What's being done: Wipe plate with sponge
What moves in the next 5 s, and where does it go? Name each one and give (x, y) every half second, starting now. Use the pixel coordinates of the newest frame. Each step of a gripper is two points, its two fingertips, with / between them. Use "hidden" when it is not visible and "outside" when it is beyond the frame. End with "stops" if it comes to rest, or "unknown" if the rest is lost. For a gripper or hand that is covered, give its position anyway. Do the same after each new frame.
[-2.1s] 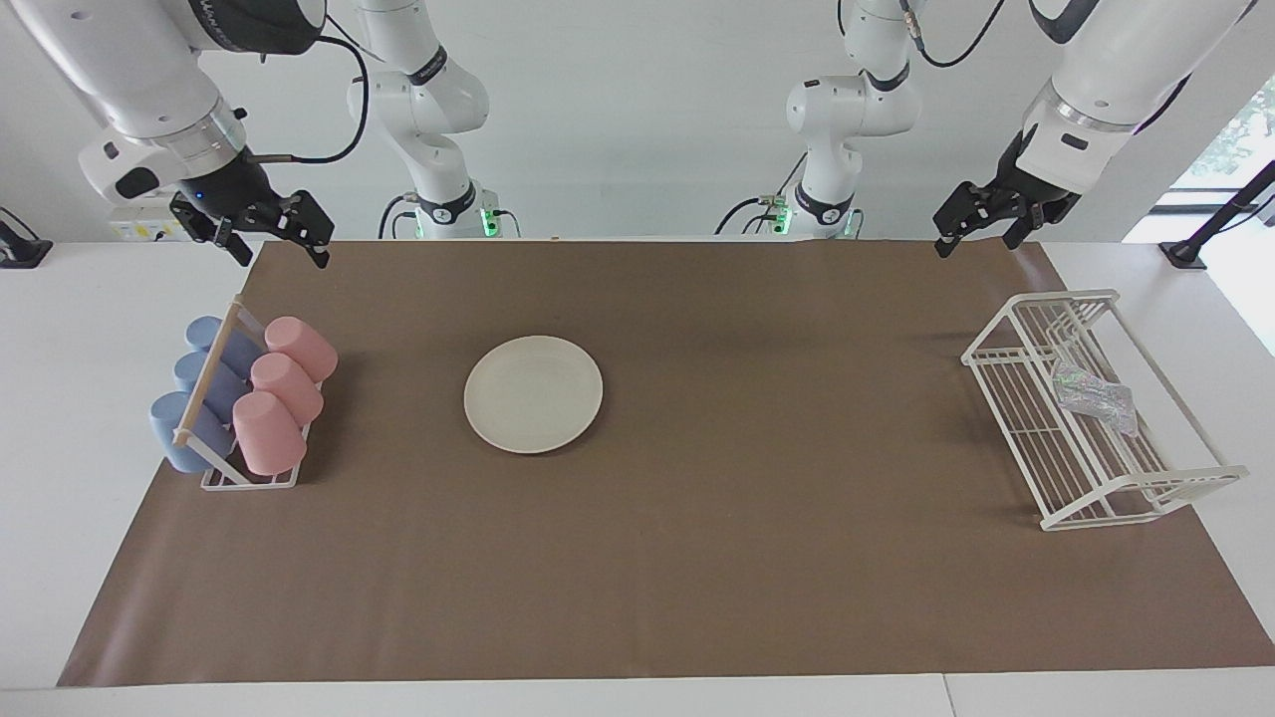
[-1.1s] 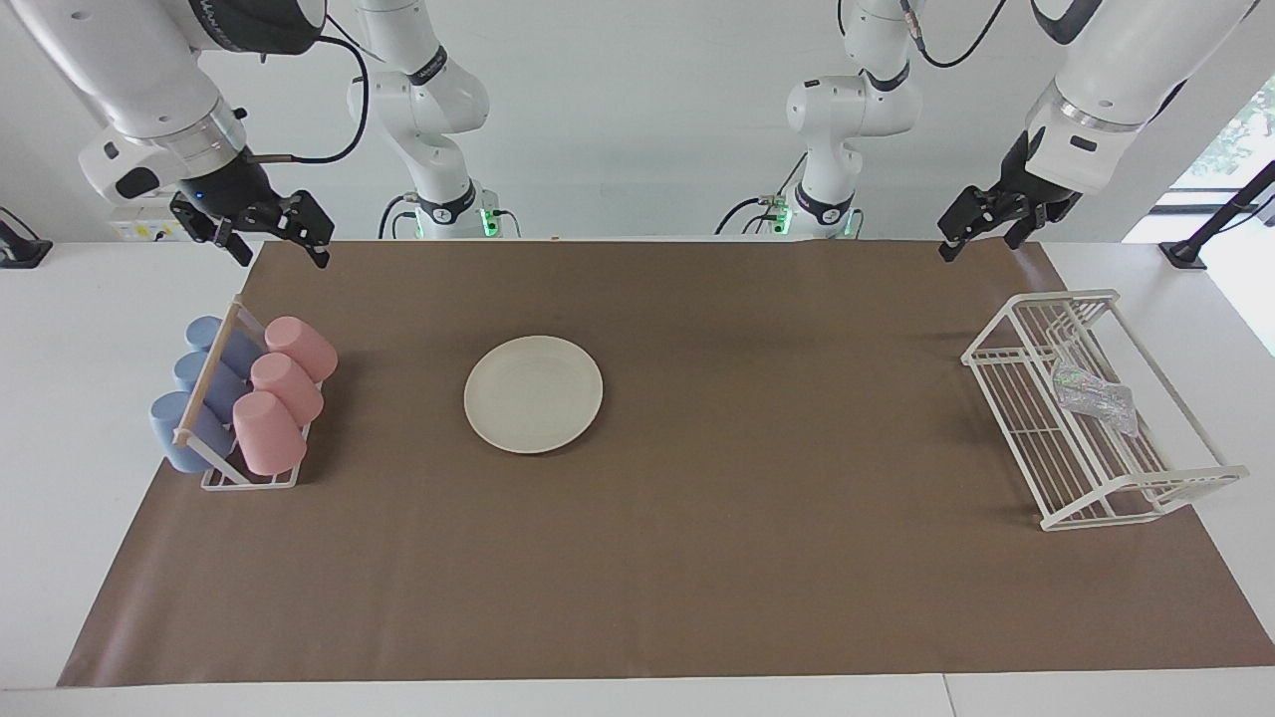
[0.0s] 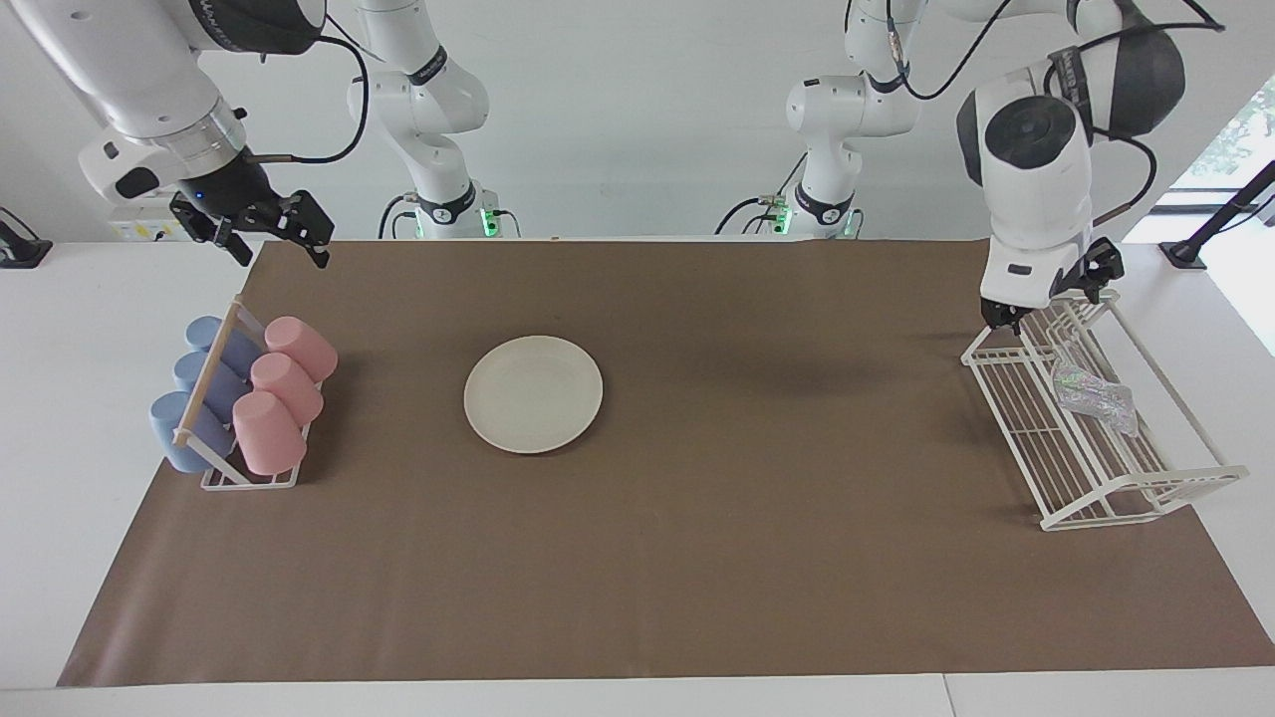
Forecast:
silver mesh sponge: (1094, 398) (1094, 398) (1094, 398) (1096, 400) (1109, 410) (1115, 412) (1125, 403) (1129, 374) (1015, 346) (899, 319) (794, 302)
robot's left gripper: (1021, 330)/(1092, 301) (1027, 387)/(1096, 367) (1035, 394)/(1105, 376) (1049, 396)/(1106, 382) (1080, 393)/(1083, 393) (1081, 394)/(1084, 393) (1113, 386)/(1116, 385) (1108, 355)/(1112, 354) (1004, 316)/(1007, 316) (913, 302)/(914, 302) (824, 285)/(824, 285)
robot's right gripper: (251, 261)/(322, 263) (224, 269)/(296, 274) (299, 256)/(340, 292) (353, 255)/(355, 306) (362, 252)/(360, 303) (362, 252)/(360, 303) (398, 244)/(404, 293) (409, 242)/(400, 294) (448, 266)/(448, 321) (520, 319)/(522, 378) (567, 311)/(575, 369)

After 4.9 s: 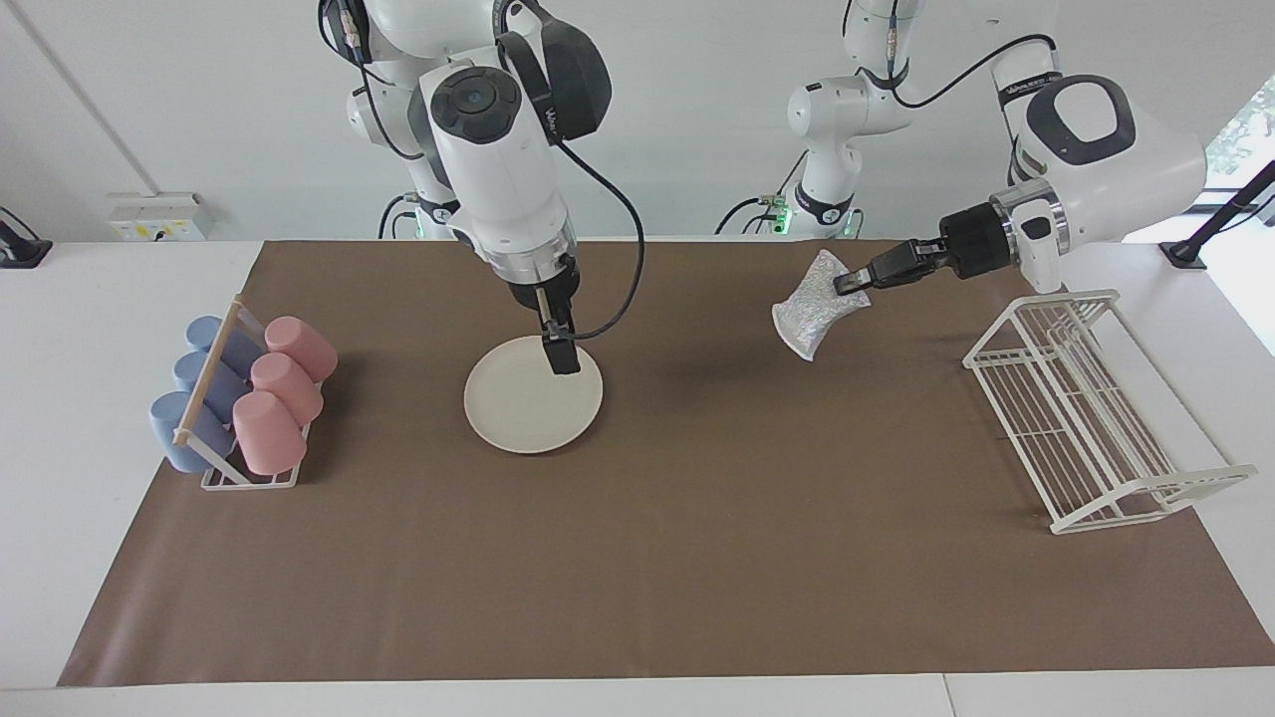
silver mesh sponge: (817, 305) (722, 293) (702, 295) (697, 295) (697, 295) (695, 295) (671, 310) (612, 348) (550, 385) (547, 379) (517, 392)
robot's left gripper: (840, 286)/(840, 287) (747, 276)/(747, 278) (729, 282)/(729, 283) (725, 282)/(725, 283) (725, 281)/(724, 283) (724, 279)/(724, 281) (718, 279)/(717, 280) (713, 257)/(710, 280) (730, 267)/(740, 290) (775, 280)/(810, 292) (859, 288)/(915, 287)
robot's right gripper: (565, 312)/(572, 370) (588, 302)/(600, 358) (634, 285)/(649, 338) (667, 271)/(688, 319) (676, 278)/(697, 325) (685, 282)/(699, 312) (682, 303)/(685, 310) (604, 354)/(604, 360) (547, 385)/(547, 391) (545, 388)/(544, 393) (513, 398)/(513, 404)

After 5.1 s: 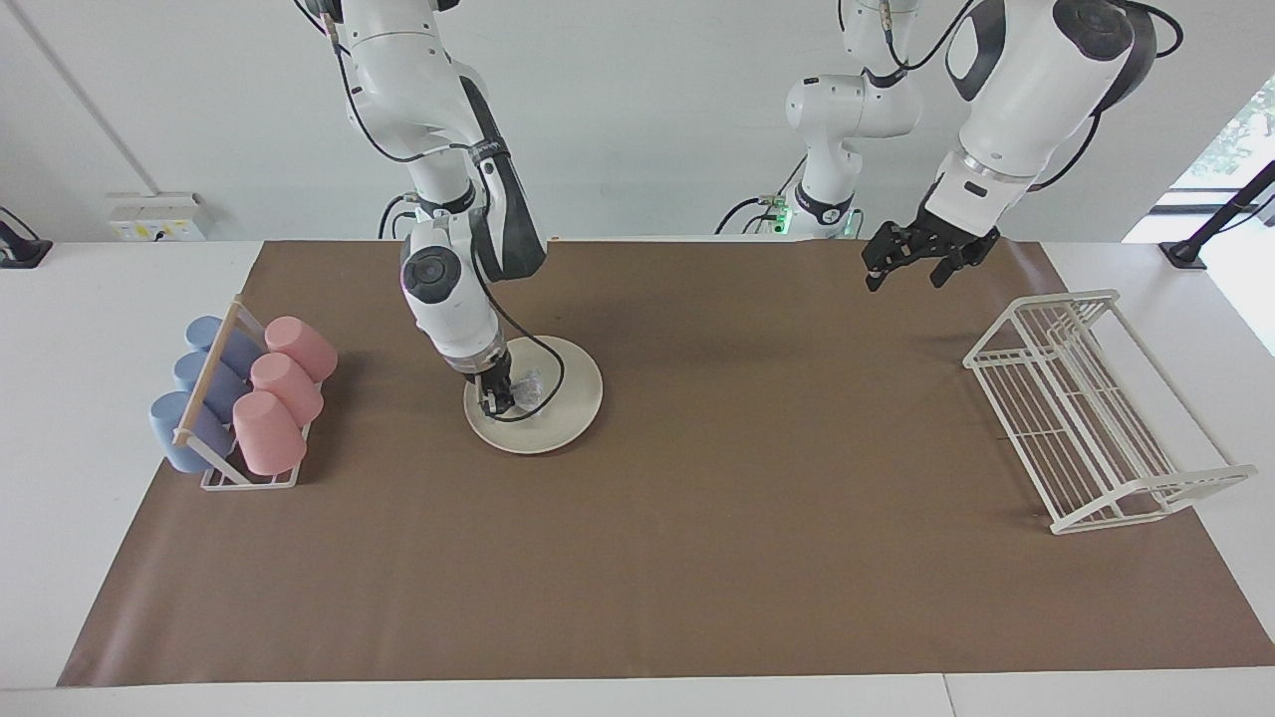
silver mesh sponge: (512, 394) (534, 400) (580, 404) (562, 404) (506, 402) (515, 400) (566, 401) (578, 399) (585, 363) (580, 322) (599, 298)
robot's left gripper: (875, 285)/(935, 282) (938, 266)/(1003, 255) (938, 270)/(1000, 259) (930, 268)/(992, 259) (934, 273)/(995, 263) (938, 275)/(1000, 264) (940, 276)/(1002, 265) (941, 278)/(1002, 267) (930, 280)/(990, 271) (816, 281)/(858, 291) (733, 269)/(750, 297)
robot's right gripper: (509, 399)/(509, 405) (529, 407)/(529, 412) (579, 409)/(578, 414) (561, 407)/(561, 412) (503, 409)/(504, 414) (511, 407)/(511, 412) (564, 405)/(564, 410) (578, 405)/(578, 410) (582, 365)/(582, 371) (577, 326)/(577, 332) (595, 303)/(595, 309)

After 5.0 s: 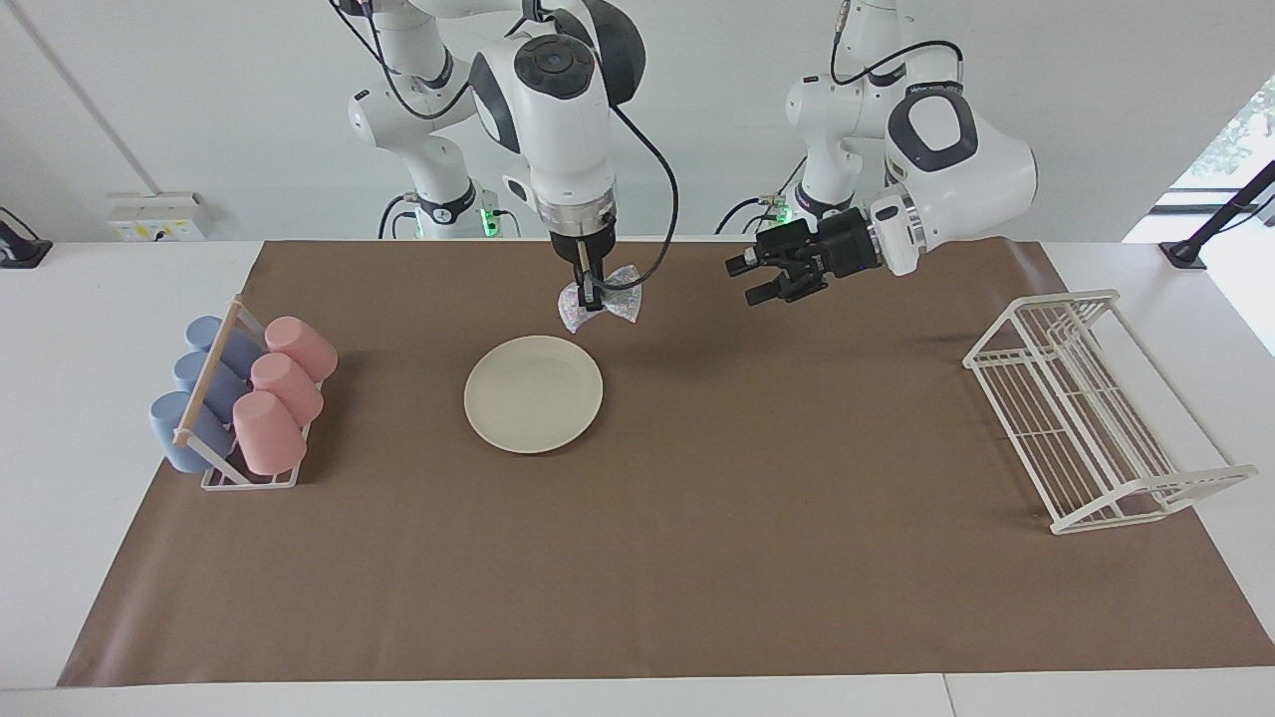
silver mesh sponge: (600, 297) (598, 290) (598, 289) (598, 288) (598, 287) (604, 294) (661, 324) (746, 355) (880, 378) (998, 387) (1116, 396)
robot's left gripper: (732, 269)/(749, 298) (669, 277)/(677, 309) (627, 257)/(636, 290) (622, 271)/(624, 279) (621, 274)/(622, 276) (624, 277)/(625, 279) (680, 311)/(681, 312) (757, 339)/(759, 340) (876, 354)/(879, 354) (1042, 335)/(1046, 333) (1142, 365)/(1146, 364)
robot's right gripper: (595, 303)/(595, 309) (593, 289)/(593, 295) (594, 291)/(594, 296) (593, 291)/(593, 297) (592, 292)/(592, 298) (573, 277)/(578, 321) (461, 287)/(491, 335) (354, 299)/(403, 332) (277, 269)/(339, 284) (278, 264)/(343, 272) (274, 239)/(340, 247)

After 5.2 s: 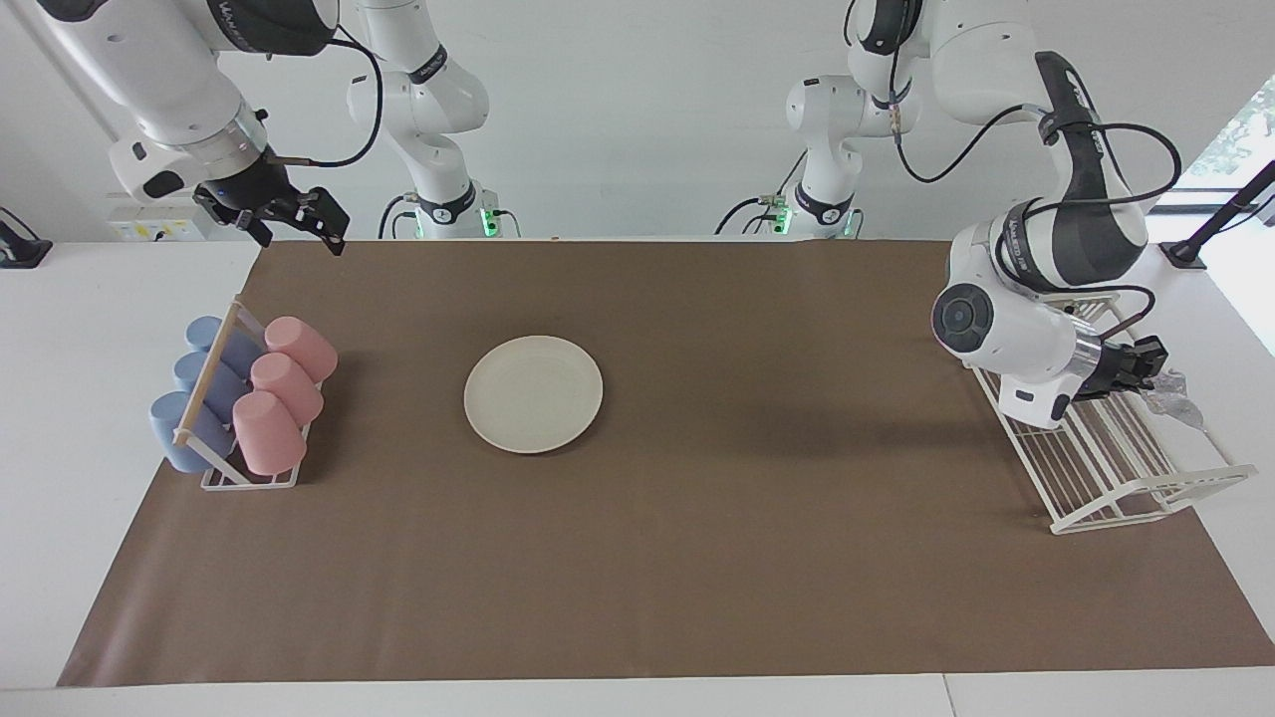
silver mesh sponge: (1169, 400) (1145, 415) (1127, 430) stops
robot's left gripper: (1144, 386)/(1147, 384) (1119, 405)/(1123, 404) (1101, 414)/(1104, 412) (1086, 435)/(1104, 426) (1059, 446)/(1122, 414) (1038, 435)/(1101, 397) (1035, 387)/(1092, 355) (985, 288)/(1047, 275) (962, 290)/(1023, 281) (959, 269)/(1020, 261) (958, 269)/(1019, 262)

